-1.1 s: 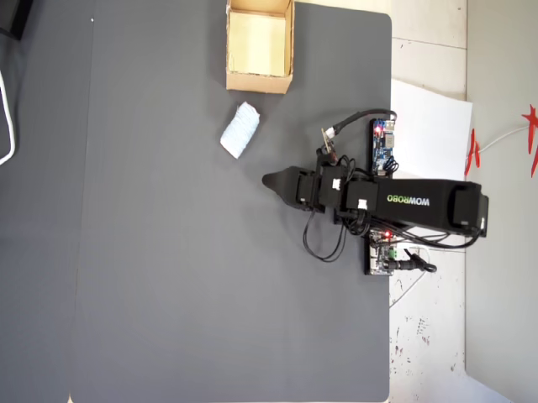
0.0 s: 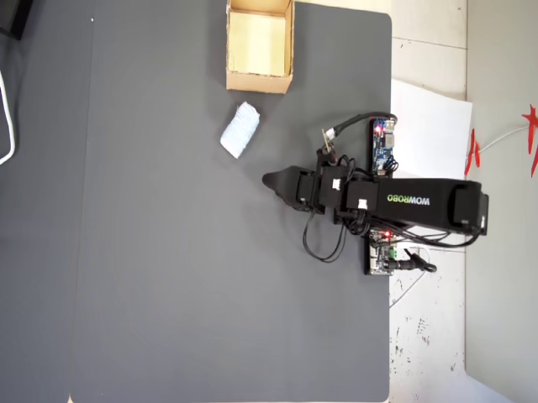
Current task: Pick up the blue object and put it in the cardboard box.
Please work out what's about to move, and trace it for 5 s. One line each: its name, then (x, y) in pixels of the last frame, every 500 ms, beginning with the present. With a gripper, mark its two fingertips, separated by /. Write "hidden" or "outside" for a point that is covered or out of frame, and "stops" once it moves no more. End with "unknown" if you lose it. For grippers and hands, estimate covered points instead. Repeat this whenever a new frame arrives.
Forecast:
light blue thread spool: (240, 130) (240, 130) (240, 130) (238, 126) (236, 122) (238, 129) (246, 79) (250, 41) stops
black robot gripper: (263, 179)/(266, 181) (261, 179)/(264, 181) (243, 151)/(257, 174) (235, 132)/(251, 158) (230, 116)/(246, 140) (232, 119)/(245, 140) (243, 66)/(250, 92) (248, 31)/(253, 63) (247, 39)/(252, 72) (243, 82)/(250, 108) (246, 154)/(252, 163)

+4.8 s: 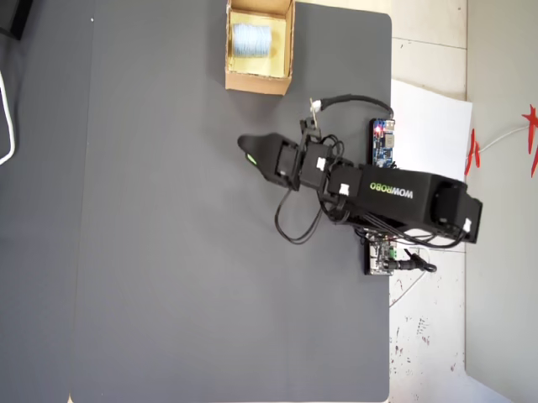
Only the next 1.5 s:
black robot gripper: (239, 140)/(247, 154) (256, 175)/(259, 176) (260, 181)/(263, 182) (262, 185)/(265, 186)

